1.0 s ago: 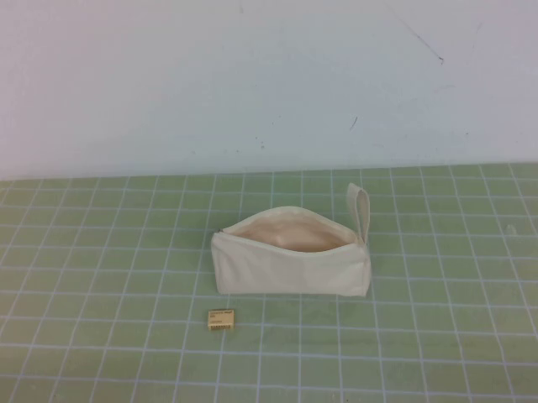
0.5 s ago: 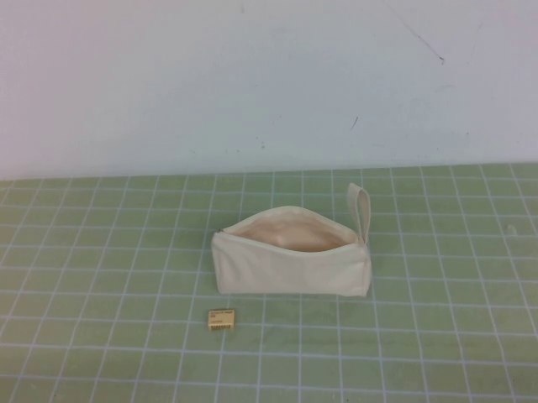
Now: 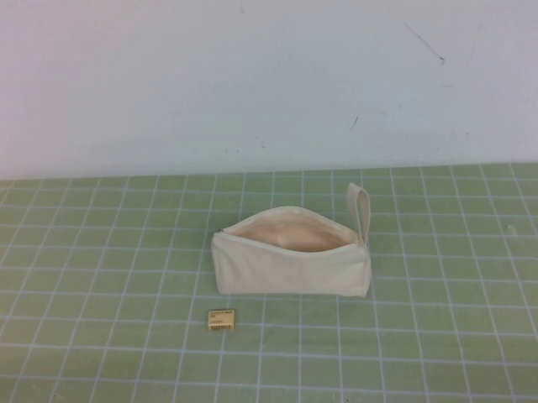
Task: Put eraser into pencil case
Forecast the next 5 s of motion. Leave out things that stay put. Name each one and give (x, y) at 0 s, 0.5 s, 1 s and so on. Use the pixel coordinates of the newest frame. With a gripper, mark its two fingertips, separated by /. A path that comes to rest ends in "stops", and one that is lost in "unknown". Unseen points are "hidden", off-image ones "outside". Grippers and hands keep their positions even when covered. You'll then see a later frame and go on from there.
small yellow eraser: (221, 319) (221, 319) (221, 319) (221, 319) (221, 319) (221, 319) (221, 319) (221, 323) (236, 294) (255, 257) (266, 234)
robot's left gripper: outside outside outside outside (129, 272)/(129, 272) (206, 309)/(223, 312) (213, 311)/(256, 318) (225, 317)/(247, 320) (213, 319)/(236, 324) (268, 196)/(290, 200) (267, 200)/(286, 205)

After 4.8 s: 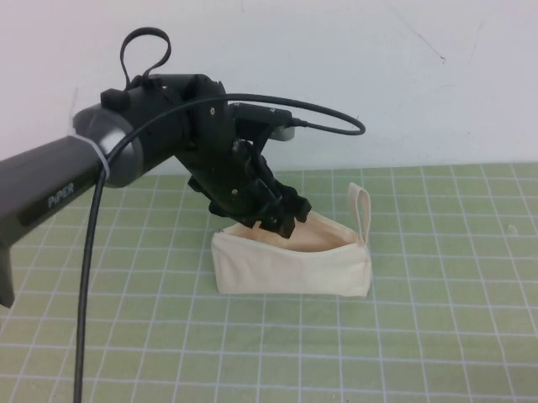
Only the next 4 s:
robot's left gripper: (268, 219)/(298, 227) (230, 87)/(231, 88) (134, 165)/(134, 165) (113, 331)/(113, 331) (48, 305)/(48, 305) outside outside stops

